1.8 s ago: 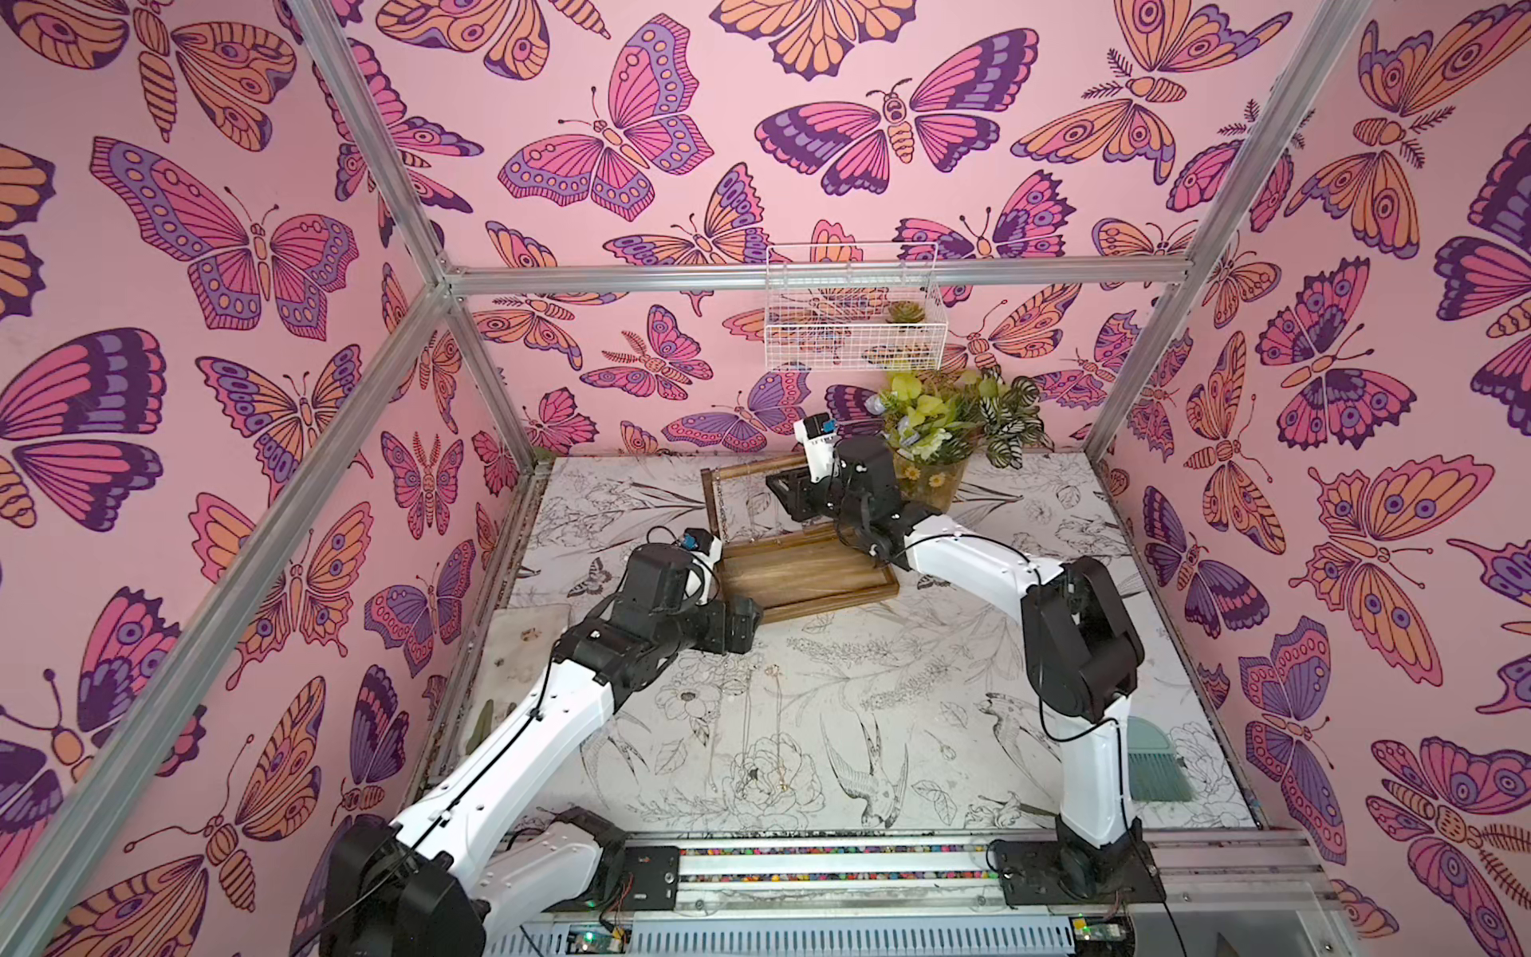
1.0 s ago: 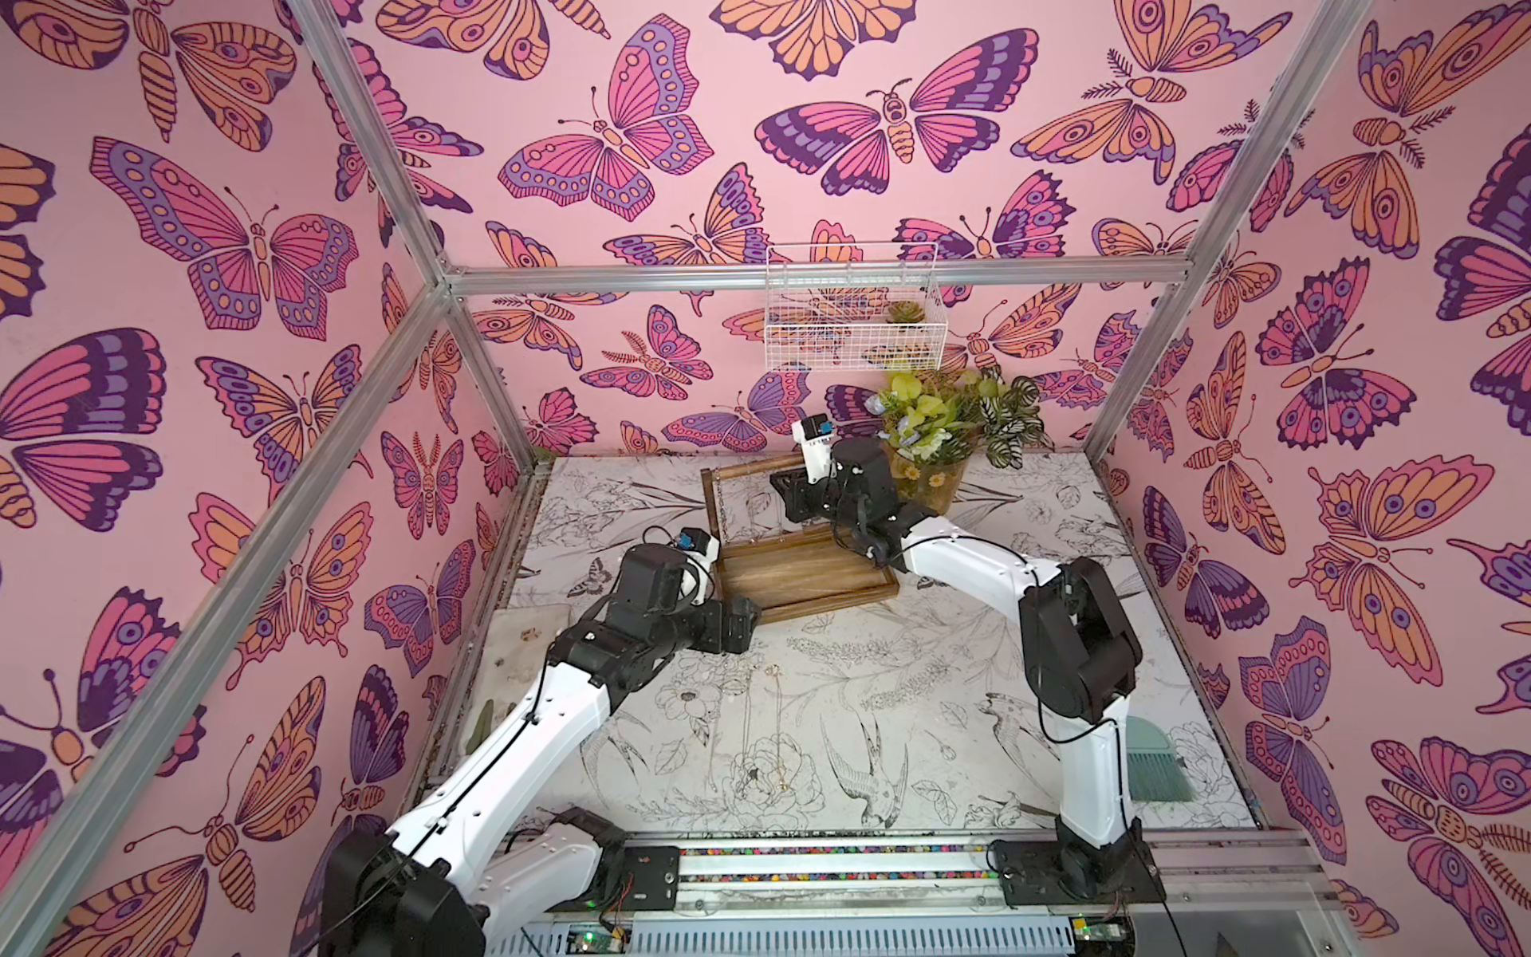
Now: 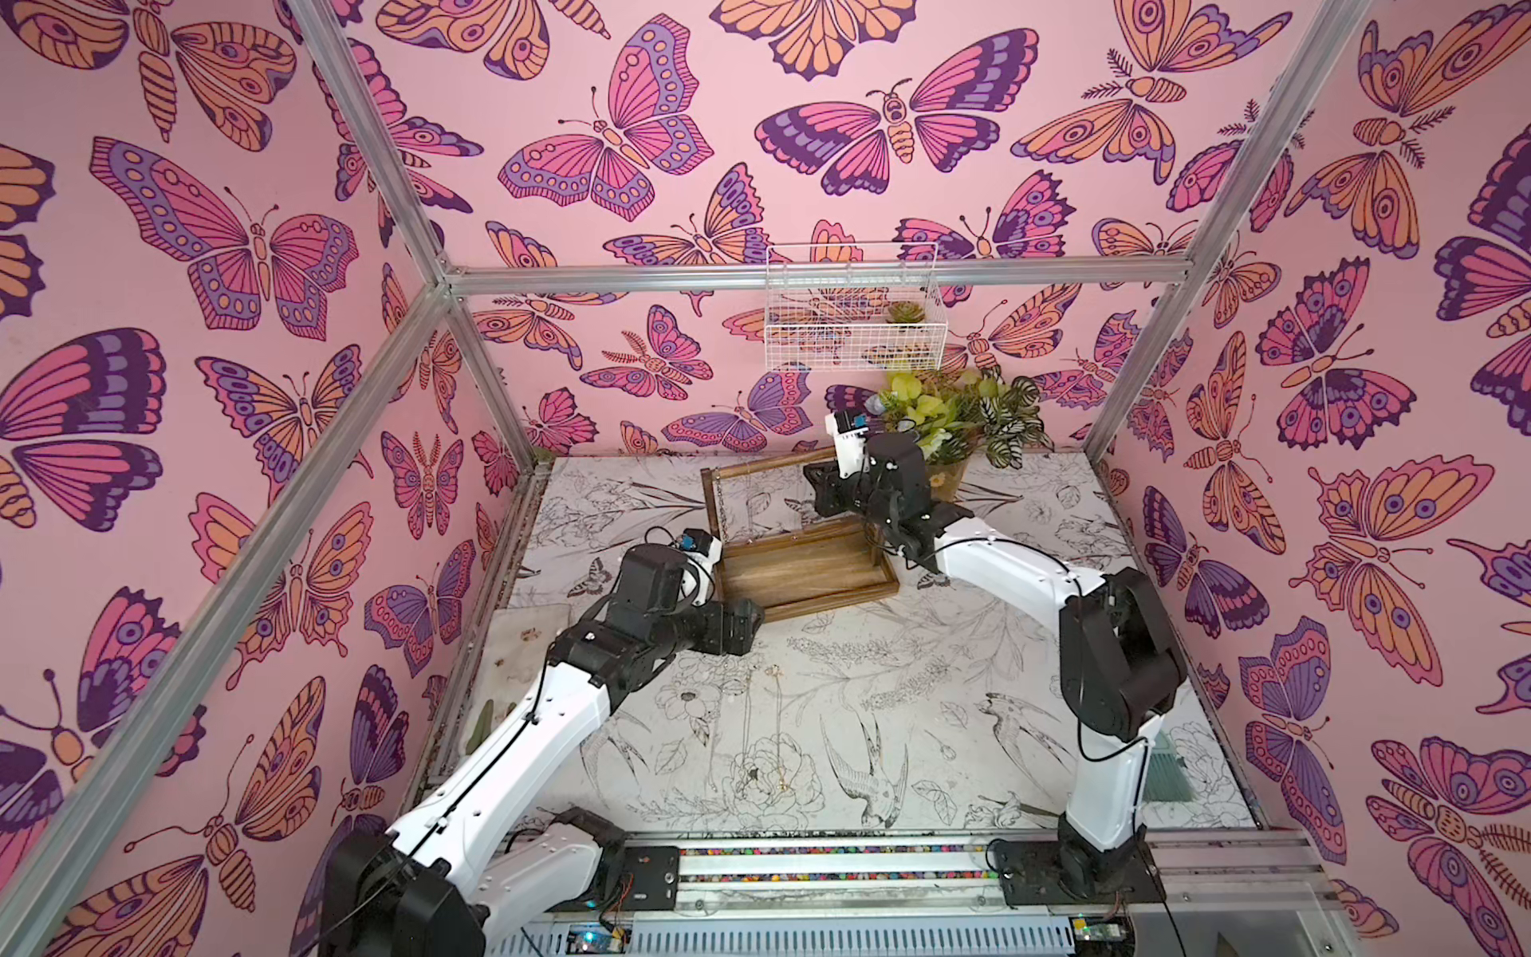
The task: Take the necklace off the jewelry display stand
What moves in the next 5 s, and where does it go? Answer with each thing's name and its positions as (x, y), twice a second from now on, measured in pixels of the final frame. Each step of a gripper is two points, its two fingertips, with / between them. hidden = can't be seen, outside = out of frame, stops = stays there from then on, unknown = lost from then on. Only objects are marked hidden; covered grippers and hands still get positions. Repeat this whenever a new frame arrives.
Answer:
thin chain necklace: (801, 519) (819, 516) (837, 512) (856, 507) (866, 500) (872, 487) (880, 476) (896, 483) (910, 510) (911, 529) (911, 529)
robot's left gripper: (706, 606)/(763, 615) (707, 608)/(764, 618) (708, 609)/(764, 618) (711, 611)/(767, 620) (725, 615)/(780, 626) (744, 613)/(797, 628) (769, 607)/(820, 629) (816, 571)/(862, 600) (877, 568)/(914, 605) (914, 562)/(935, 587) (917, 565)/(928, 577)
robot's right gripper: (803, 470)/(806, 469) (823, 464)/(825, 463) (842, 463)/(843, 463) (861, 452)/(863, 451) (869, 441)/(870, 440) (876, 422)/(878, 421) (885, 403)/(887, 402) (911, 387)/(912, 387) (922, 433)/(924, 432) (923, 464)/(924, 463) (924, 466)/(926, 466)

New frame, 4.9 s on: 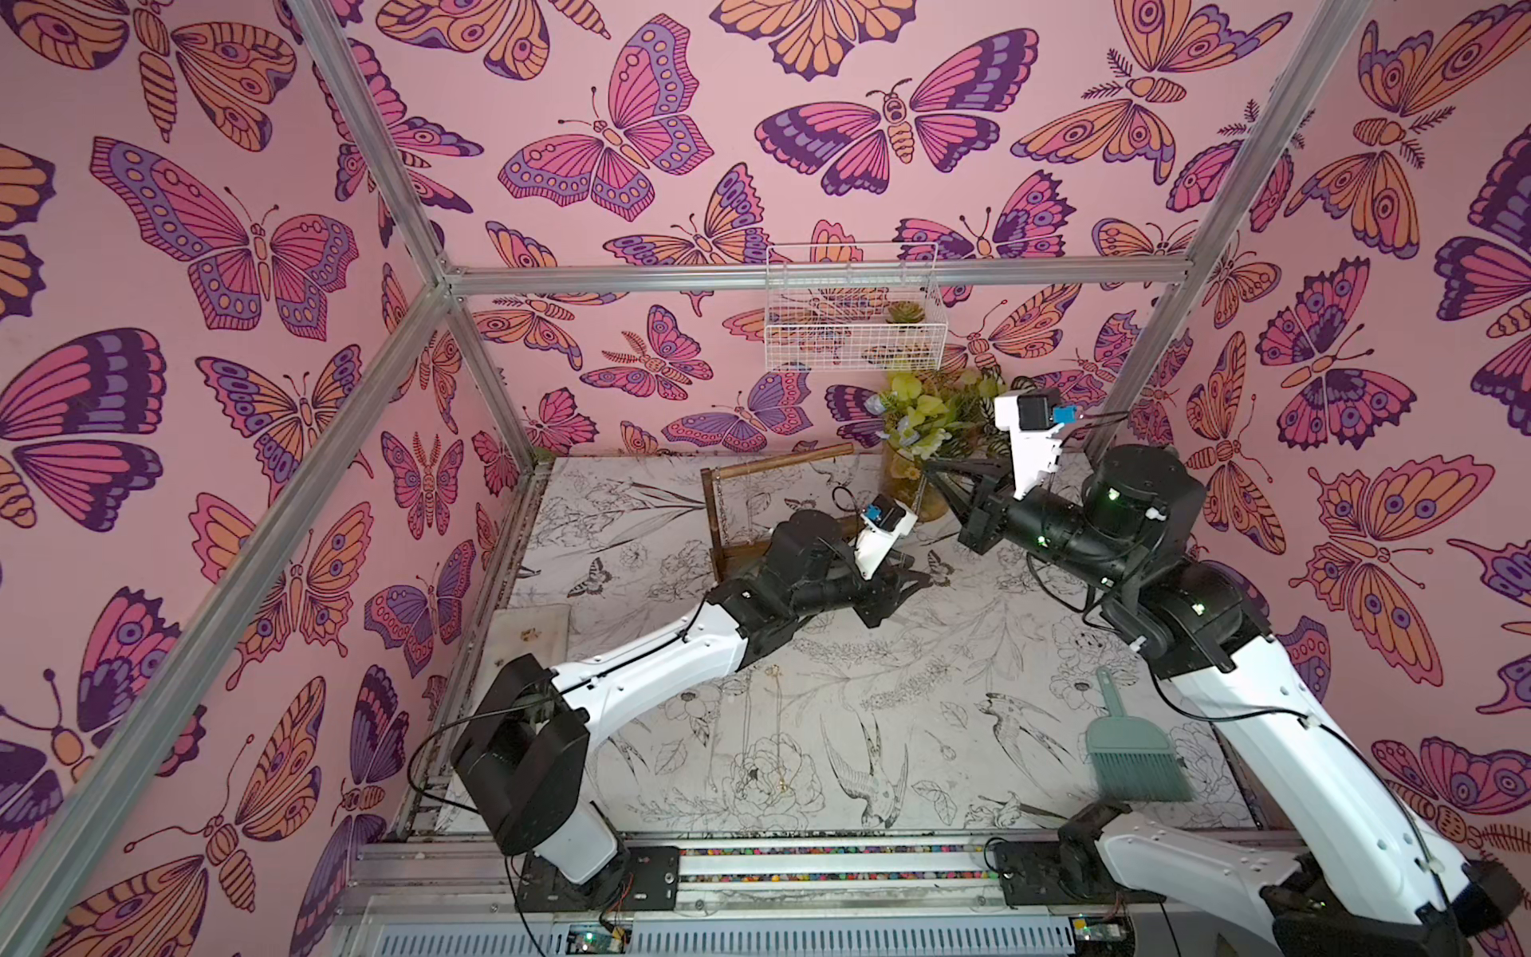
thin chain necklace: (911, 529) (911, 529) (911, 529) (911, 529) (893, 570) (875, 611) (858, 645) (842, 673) (832, 692) (827, 704) (825, 712)
robot's left gripper: (915, 563)/(931, 580) (917, 565)/(924, 572) (917, 565)/(924, 572) (917, 570)/(920, 574) (906, 612)/(909, 616) (878, 666)/(881, 668) (856, 699)/(859, 701) (843, 731)/(845, 733) (836, 754)/(838, 755) (829, 768)/(831, 769) (825, 772)/(828, 773)
robot's right gripper: (925, 466)/(926, 465) (922, 467)/(924, 467) (922, 466)/(924, 465) (922, 466)/(924, 465) (904, 496)/(905, 495) (876, 547)/(878, 546) (856, 585)/(857, 585) (840, 615)/(841, 614) (823, 632)/(824, 632) (816, 642)/(818, 642) (814, 654)/(815, 653)

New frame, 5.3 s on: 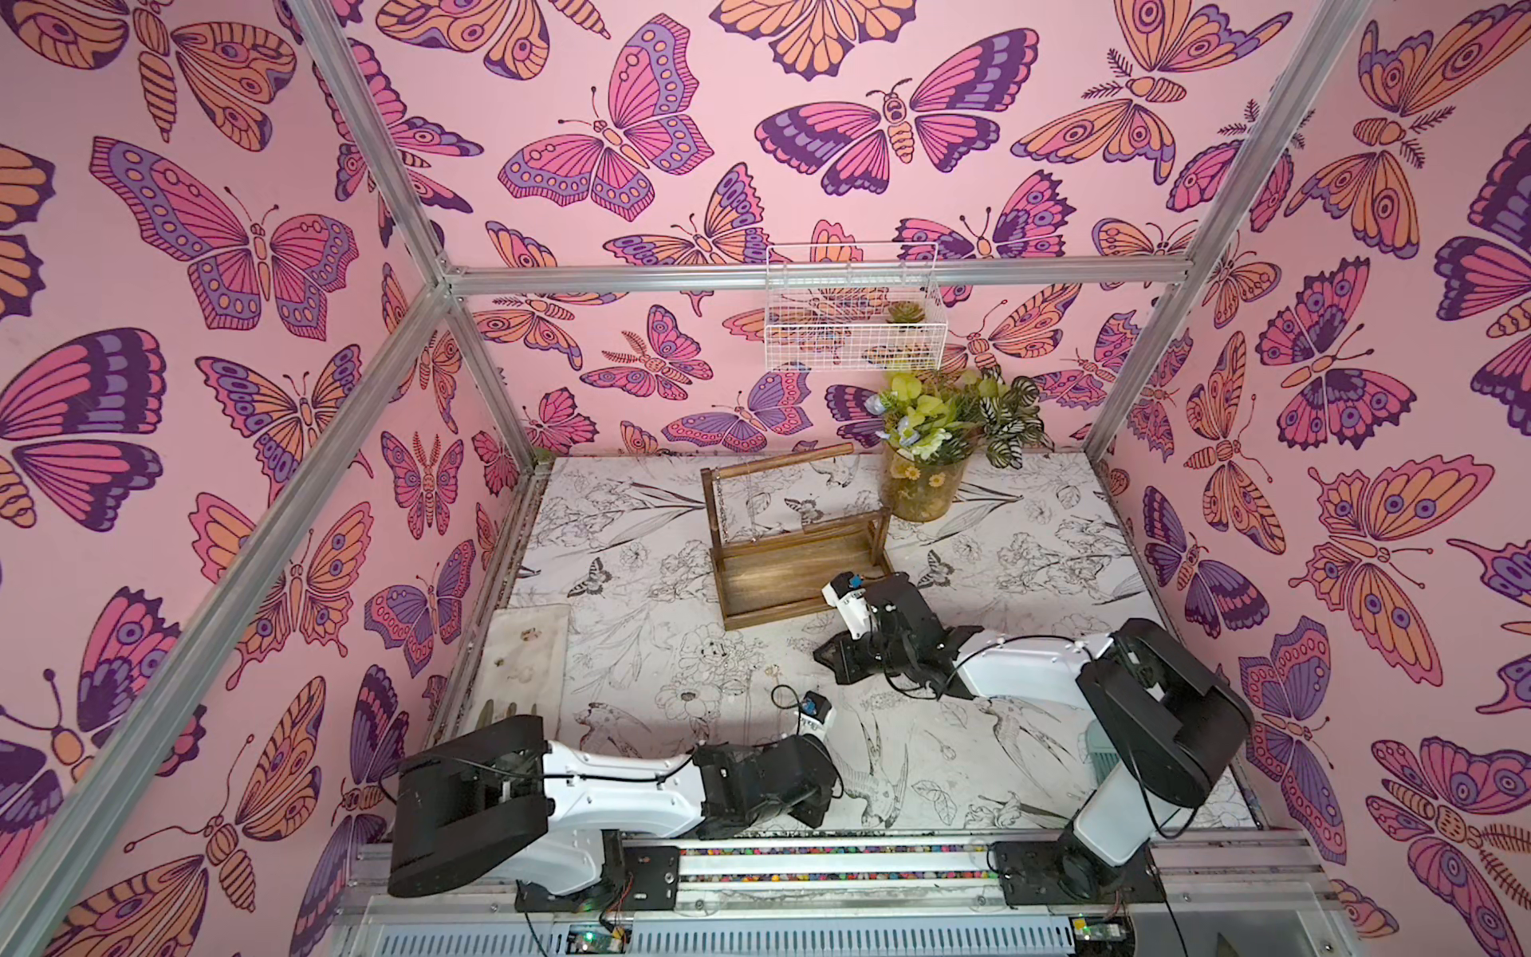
robot's left gripper: (826, 774)/(828, 775) (821, 775)/(826, 778) (817, 775)/(829, 781) (812, 772)/(835, 784) (800, 767)/(834, 785) (796, 763)/(831, 782) stops
robot's right gripper: (814, 657)/(816, 656) (811, 652)/(813, 652) (811, 656)/(812, 655) (809, 659)/(815, 657) (801, 663)/(829, 653) (797, 658)/(826, 647) (807, 665)/(839, 652) (806, 674)/(850, 654) (796, 670)/(839, 653) stops

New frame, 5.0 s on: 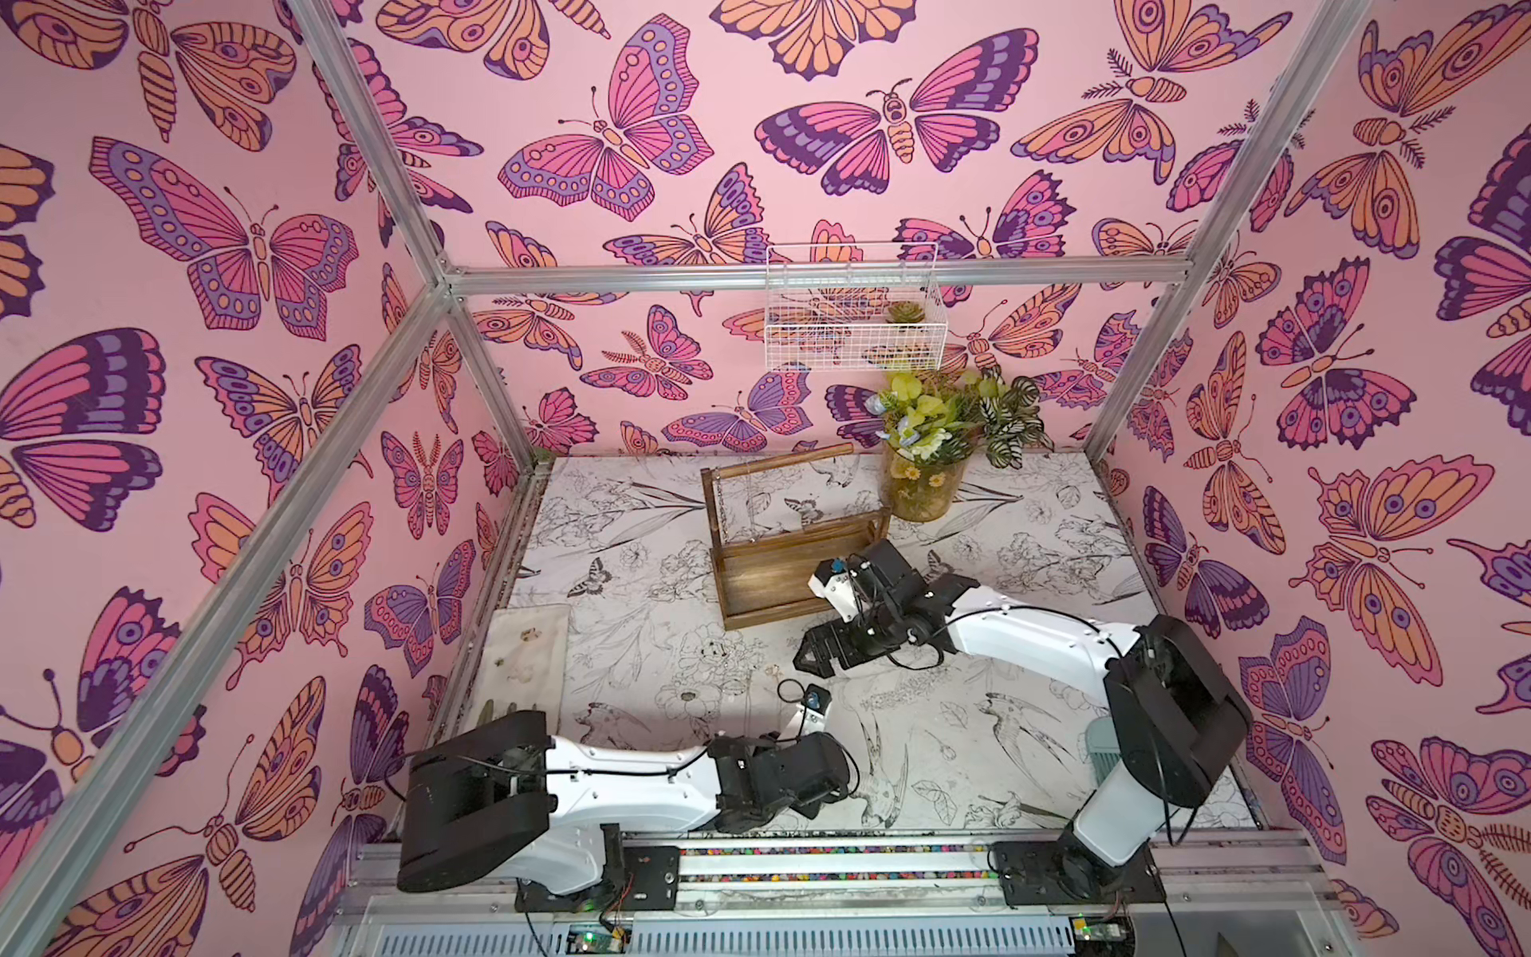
robot's left gripper: (796, 751)/(826, 768) (797, 756)/(823, 770) (800, 758)/(823, 770) (802, 762)/(825, 773) (798, 762)/(824, 776) (792, 734)/(834, 756) (735, 685)/(790, 698) (695, 669)/(754, 674) stops
robot's right gripper: (795, 665)/(838, 649) (798, 670)/(840, 654) (797, 670)/(839, 654) (789, 645)/(830, 629) (785, 636)/(825, 619) (785, 614)/(827, 600) (782, 564)/(818, 554) (761, 513)/(790, 505) (742, 498)/(766, 491) (737, 488)/(755, 483) (741, 482)/(747, 480)

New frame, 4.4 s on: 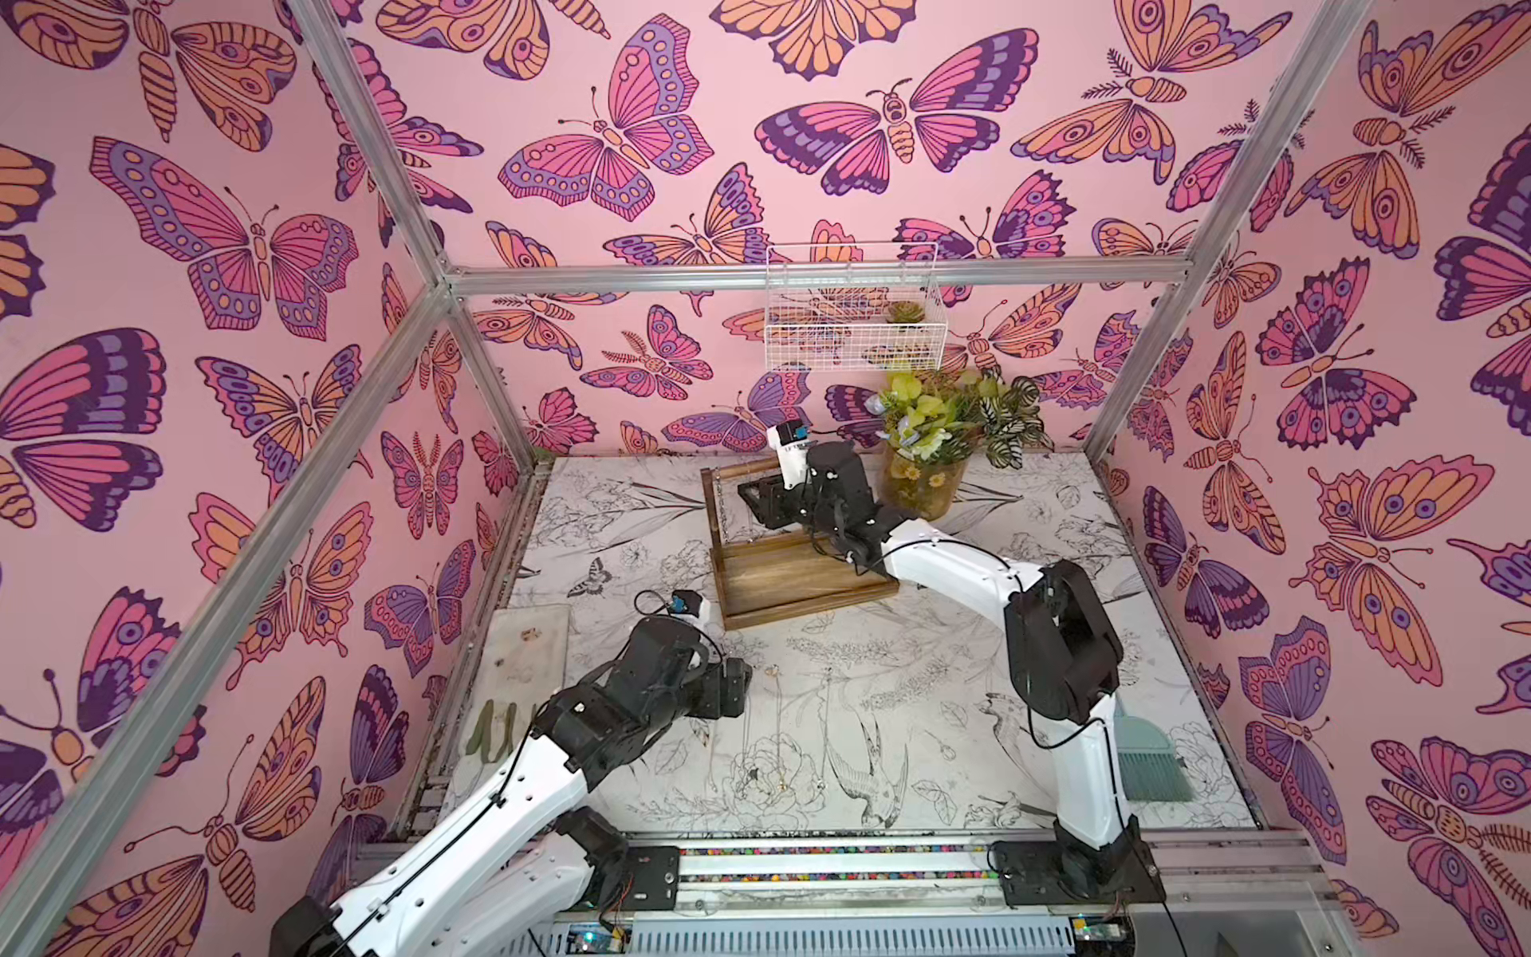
thin chain necklace: (749, 526) (755, 526) (762, 526) (782, 522) (823, 511) (855, 505) (877, 501) (888, 509) (898, 527) (899, 555) (893, 587)
robot's left gripper: (692, 666)/(749, 671) (691, 669)/(748, 674) (692, 673)/(749, 678) (695, 675)/(751, 679) (702, 673)/(758, 678) (709, 673)/(764, 678) (713, 669)/(768, 674) (722, 664)/(777, 672) (746, 654)/(801, 669) (788, 637)/(842, 666) (849, 614)/(896, 654)
robot's right gripper: (737, 489)/(757, 483) (740, 483)/(748, 480) (747, 480)/(749, 479) (773, 473)/(775, 472) (819, 460)/(821, 459) (858, 443)/(860, 443) (880, 439)/(882, 439) (895, 437)/(897, 437) (904, 454)/(905, 453) (913, 495)/(915, 494) (903, 528)/(905, 527)

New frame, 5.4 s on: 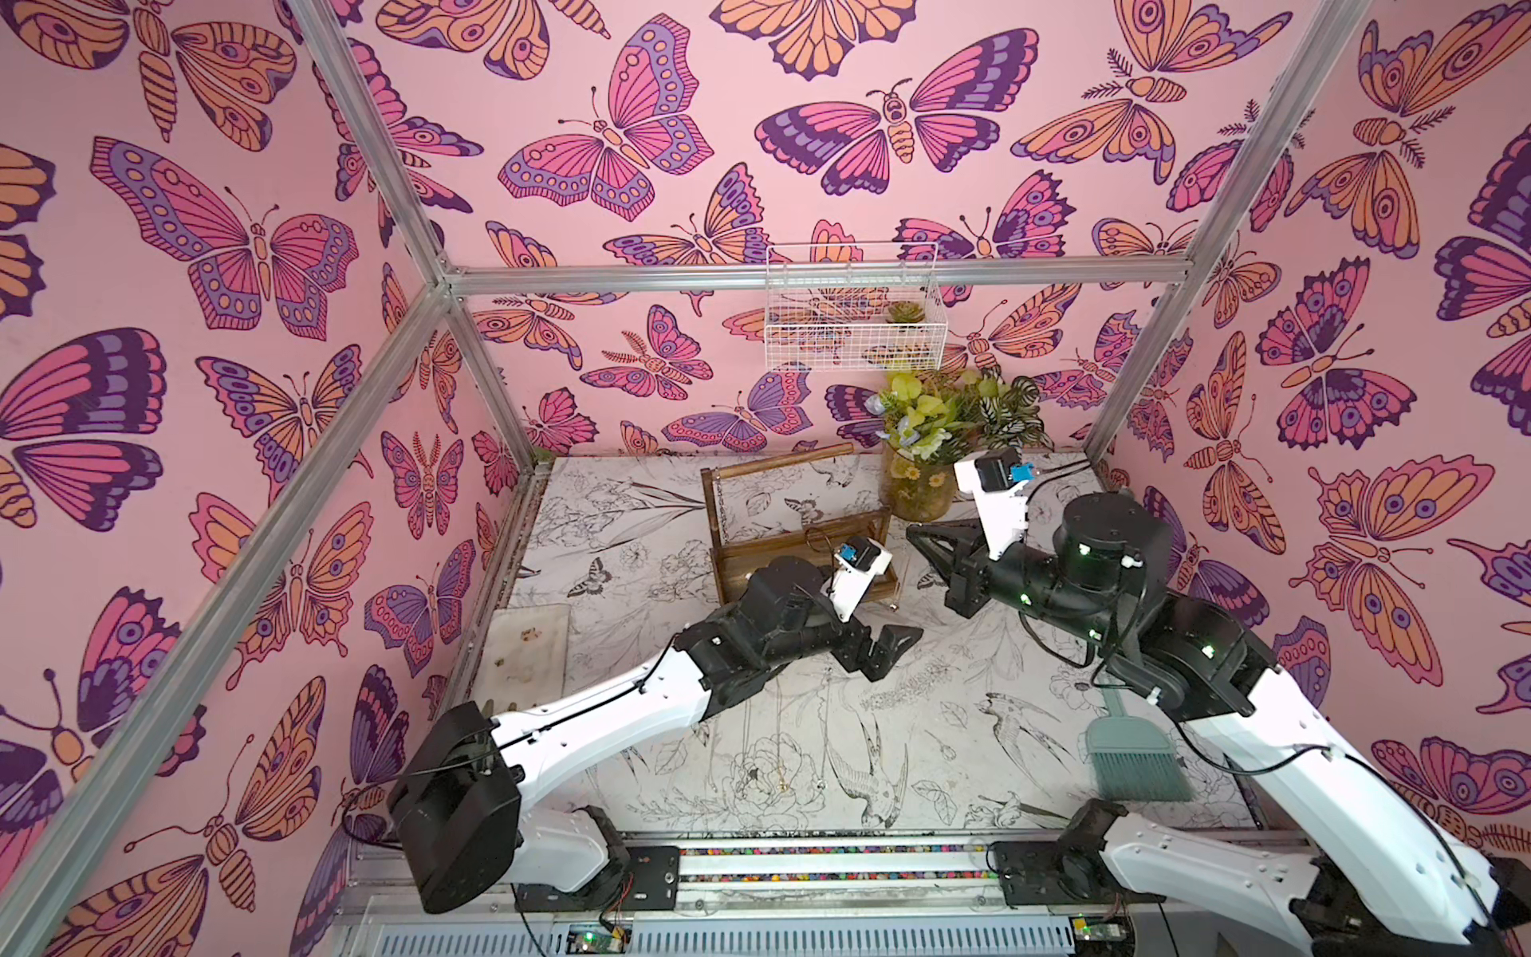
thin chain necklace: (895, 591) (900, 583) (902, 581) (898, 587) (885, 622) (873, 663) (867, 693) (864, 714) (861, 722) stops
robot's left gripper: (874, 588)/(922, 634) (897, 596)/(920, 620) (898, 600)/(911, 613) (898, 618)/(903, 622) (876, 669)/(882, 674) (870, 717)/(875, 721) (868, 749)/(873, 753) (855, 765)/(861, 769) (853, 772)/(859, 776) stops
robot's right gripper: (906, 532)/(908, 531) (910, 523)/(912, 522) (911, 523)/(912, 522) (909, 527)/(911, 525) (887, 575)/(889, 574) (874, 602)/(876, 601) (865, 635)/(867, 634) (862, 657)/(864, 657) (853, 664)/(854, 663) (852, 676)/(853, 675) (842, 673)/(856, 668)

